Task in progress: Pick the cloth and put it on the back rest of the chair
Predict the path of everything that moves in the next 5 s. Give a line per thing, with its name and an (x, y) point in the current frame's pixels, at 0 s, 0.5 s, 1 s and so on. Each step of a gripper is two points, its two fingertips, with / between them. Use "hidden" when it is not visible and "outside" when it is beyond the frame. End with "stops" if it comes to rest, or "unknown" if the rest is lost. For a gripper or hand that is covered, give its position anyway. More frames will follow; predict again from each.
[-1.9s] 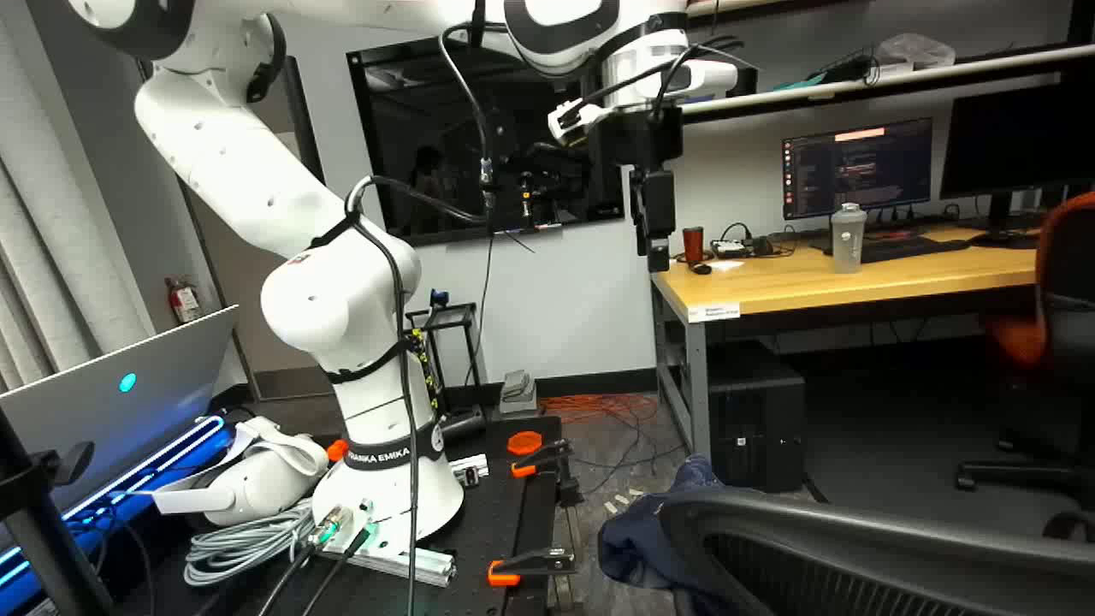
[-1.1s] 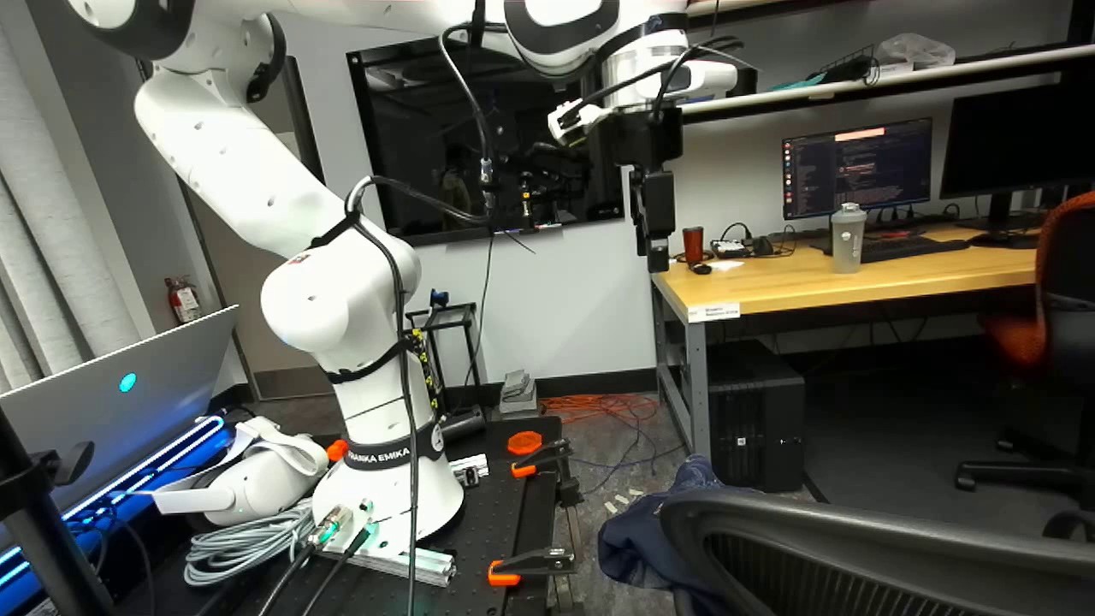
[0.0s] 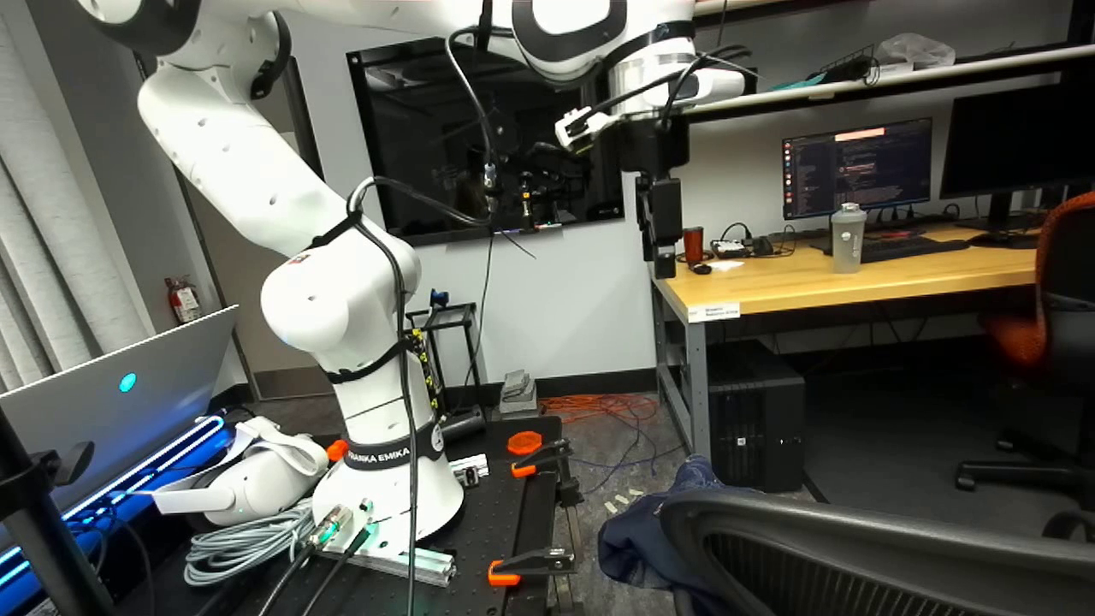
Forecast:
gripper: (666, 276)/(654, 261) (694, 315)/(680, 295) (699, 366)/(685, 342) (709, 408)/(696, 380) (703, 432)/(690, 404) (705, 439)/(691, 409) (706, 437)/(692, 408) (707, 456)/(695, 426) (710, 498)/(701, 466) (720, 521)/(710, 491) (730, 538)/(727, 525)

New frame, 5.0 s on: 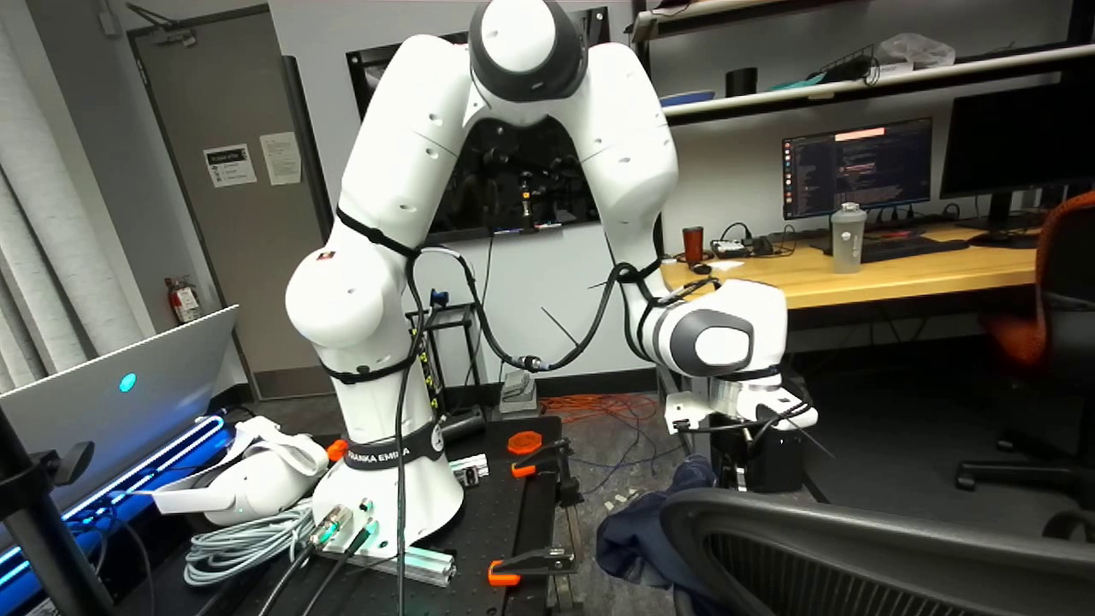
navy and gray jacket: (688, 544) (693, 542) (720, 523) (760, 491) (826, 450) (890, 420) (938, 379) (973, 337) (987, 319) (992, 300) (989, 279)
gripper: (730, 538)/(727, 525) (734, 528)/(733, 525) (763, 488)/(762, 485) (815, 415)/(814, 413) (870, 337)/(868, 336) (938, 270)/(935, 269) (1004, 178)/(1002, 179) outside/(1093, 85) outside outside outside

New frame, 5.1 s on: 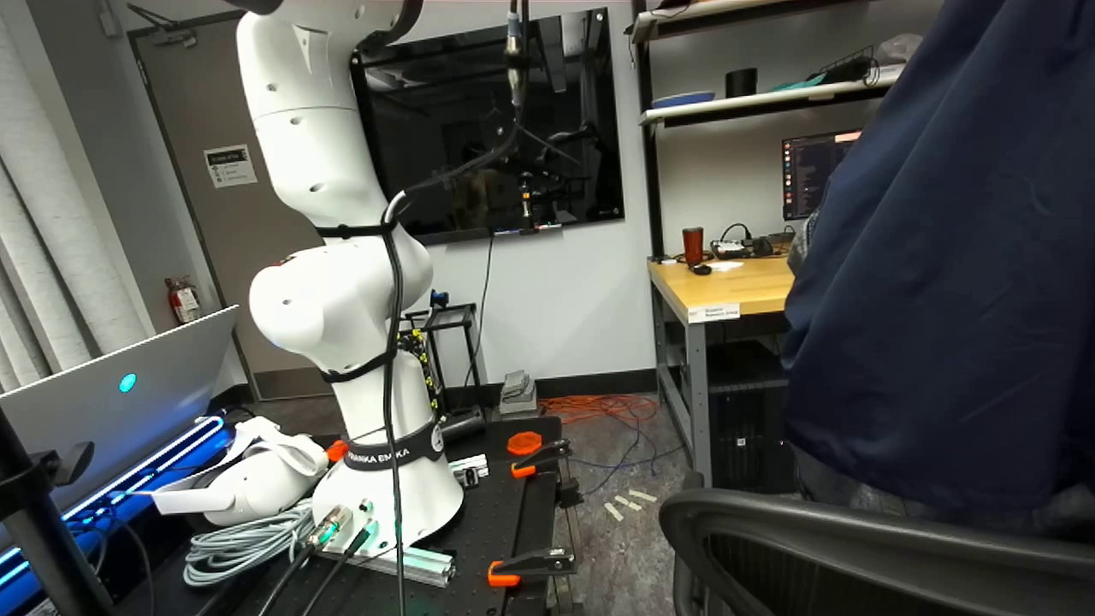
navy and gray jacket: (987, 274) (995, 290) (1003, 345) (972, 430) (935, 503) (929, 521) stops
gripper: outside outside outside outside outside outside outside outside (1004, 265)/(962, 251) (859, 317)/(832, 299) (843, 320)/(817, 302)

